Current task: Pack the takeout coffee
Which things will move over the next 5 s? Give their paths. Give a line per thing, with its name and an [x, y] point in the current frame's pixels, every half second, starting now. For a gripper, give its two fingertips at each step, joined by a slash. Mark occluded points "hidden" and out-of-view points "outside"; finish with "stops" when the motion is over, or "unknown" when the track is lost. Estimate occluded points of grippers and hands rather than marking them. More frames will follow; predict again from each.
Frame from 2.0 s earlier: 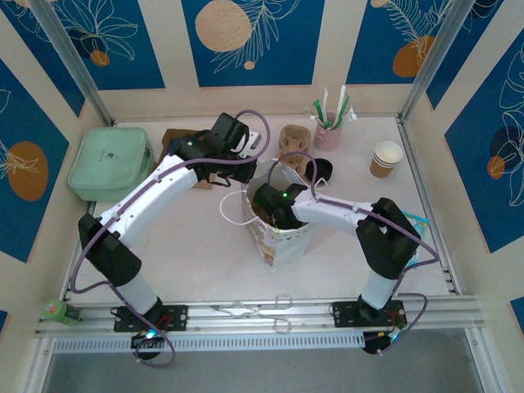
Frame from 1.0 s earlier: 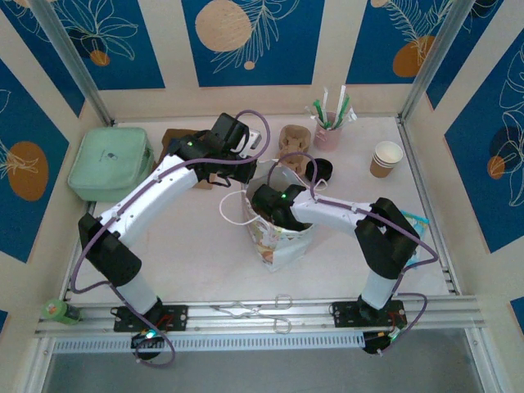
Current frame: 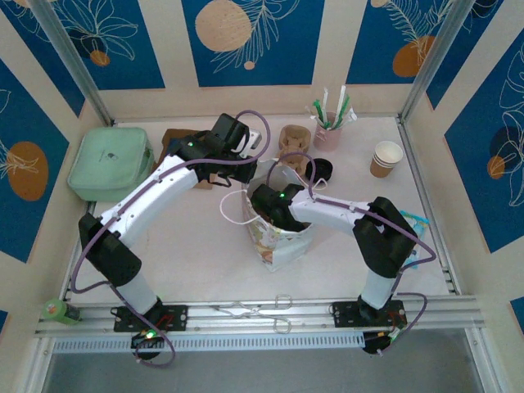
robot's left gripper: [250, 170]/[252, 171] [250, 170]/[252, 171] [250, 170]/[252, 171] [249, 170]/[252, 171] [247, 169]/[254, 172] [242, 167]/[260, 173] [239, 161]/[262, 169] [236, 154]/[261, 162] [227, 147]/[254, 155] [198, 166]/[220, 163] [204, 203]/[218, 198]
robot's right gripper: [268, 250]/[297, 245] [268, 250]/[297, 245] [266, 249]/[295, 243] [263, 242]/[293, 235] [259, 228]/[290, 221] [258, 217]/[290, 209] [256, 212]/[289, 202] [260, 206]/[294, 196] [272, 196]/[306, 189] [303, 181]/[338, 182] [328, 195]/[361, 204]

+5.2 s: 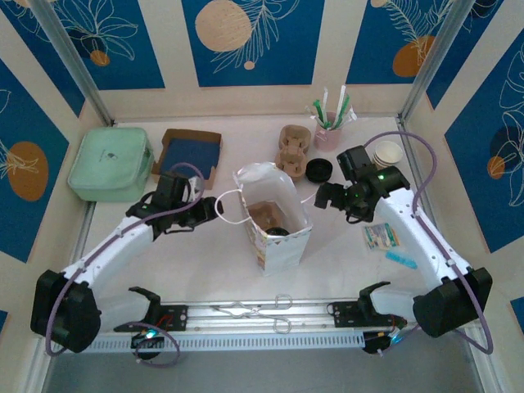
white patterned paper bag: [273, 218] [274, 217] [277, 212] [280, 205] stops
coffee cup with black lid: [277, 233] [276, 234] [276, 231] [278, 225] [279, 221] stops
brown pulp cup carrier: [269, 221] [269, 220] [273, 217] [277, 211] stops
robot's left gripper: [210, 215]/[222, 210] [235, 221]/[246, 217] [242, 209]/[253, 205] [247, 202]/[258, 198] [245, 198]/[258, 194] [224, 184]/[237, 178] [211, 185]/[225, 181] [206, 189]/[220, 186] stops
robot's right gripper: [324, 204]/[355, 212] [312, 210]/[342, 219] [308, 209]/[337, 218] [309, 199]/[338, 209] [312, 196]/[341, 205] [332, 177]/[363, 188] [357, 145]/[383, 162] [364, 114]/[380, 128] [351, 102]/[361, 109] [348, 109]/[358, 115] [348, 107]/[356, 112]

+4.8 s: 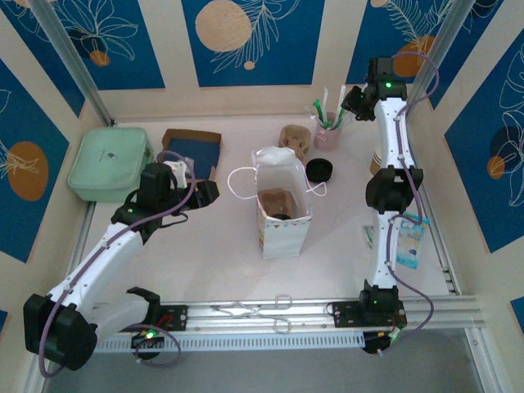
white wrapped straw: [338, 115] [338, 115] [338, 114] [338, 113] [339, 110] [340, 106] [339, 104] [338, 102] [325, 98] [304, 121] [296, 145]
robot's right gripper: [348, 107]/[357, 112] [349, 108]/[353, 110] [351, 108]/[352, 108] [350, 99]/[350, 99] [350, 92]/[350, 92] [353, 82]/[353, 82] [353, 74]/[353, 74] [352, 69]/[352, 69] [343, 78]/[343, 78] [323, 100]/[323, 100] [313, 124]/[313, 124]

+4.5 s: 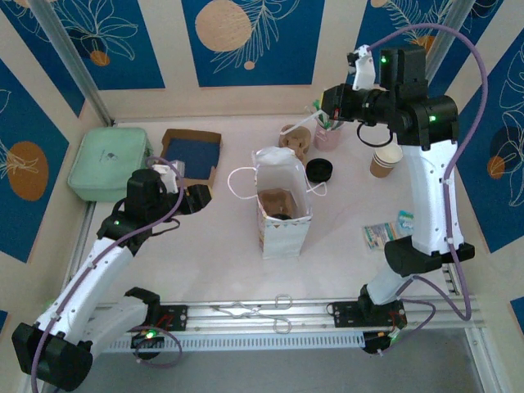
white wrapped straw: [304, 121] [296, 145] [288, 159] [281, 168] [279, 175] [278, 181] [277, 186] [275, 203] [274, 210] stops
robot's left gripper: [198, 193]/[210, 190] [198, 193]/[210, 191] [199, 193]/[211, 191] [199, 193]/[211, 191] [199, 193]/[211, 191] [199, 193]/[211, 191] [199, 193]/[211, 191] [199, 193]/[211, 191] [198, 182]/[211, 179] [196, 163]/[210, 159] [194, 154]/[206, 150]
robot's right gripper: [323, 101]/[323, 101] [313, 125]/[313, 125] [302, 136]/[302, 136] [289, 145]/[289, 145] [283, 149]/[284, 149] [280, 152]/[281, 152] [276, 153]/[281, 153] [273, 146]/[284, 144] [281, 139]/[307, 134] [318, 143]/[346, 147] [325, 158]/[351, 164]

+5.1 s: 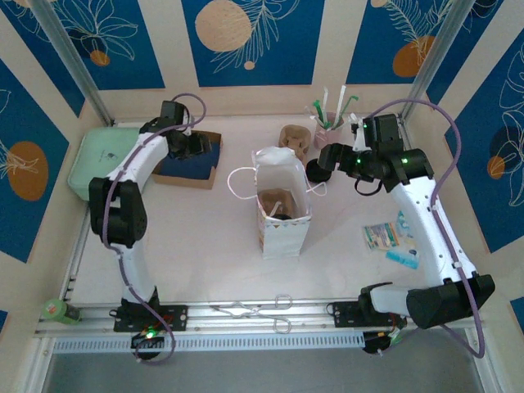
dark blue napkin: [190, 158] [190, 158] [190, 158] [190, 158] [191, 159] [190, 157] [190, 156] [190, 154] [189, 150] [188, 146] [183, 152]
robot's left gripper: [193, 153]/[206, 149] [193, 155]/[203, 152] [193, 162]/[202, 160] [193, 165]/[197, 164] [193, 165]/[194, 165] [192, 159]/[192, 159] [191, 154]/[192, 154] [189, 143]/[190, 143] [187, 140]/[187, 140] [182, 132]/[183, 132] [175, 135]/[176, 135]

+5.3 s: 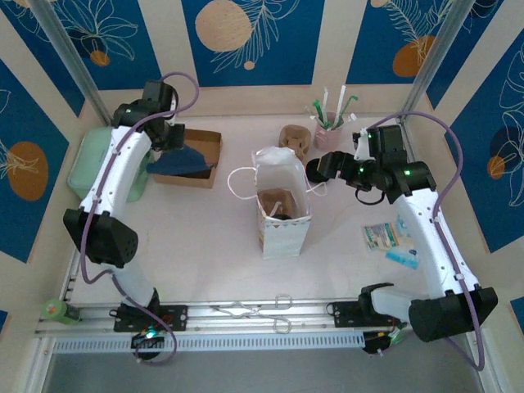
dark blue napkin: [178, 161] [183, 174] [183, 177] [185, 179] [187, 181] [187, 183] [187, 183] [187, 183] [187, 183] stops
robot's left gripper: [172, 142]/[173, 142] [182, 159]/[183, 160] [178, 158]/[193, 161] [163, 152]/[191, 153] [159, 205]/[188, 197] [185, 197]/[214, 199] [195, 189]/[221, 196] [198, 191]/[217, 198] [204, 190]/[216, 194] [209, 193]/[209, 194] [210, 188]/[211, 188]

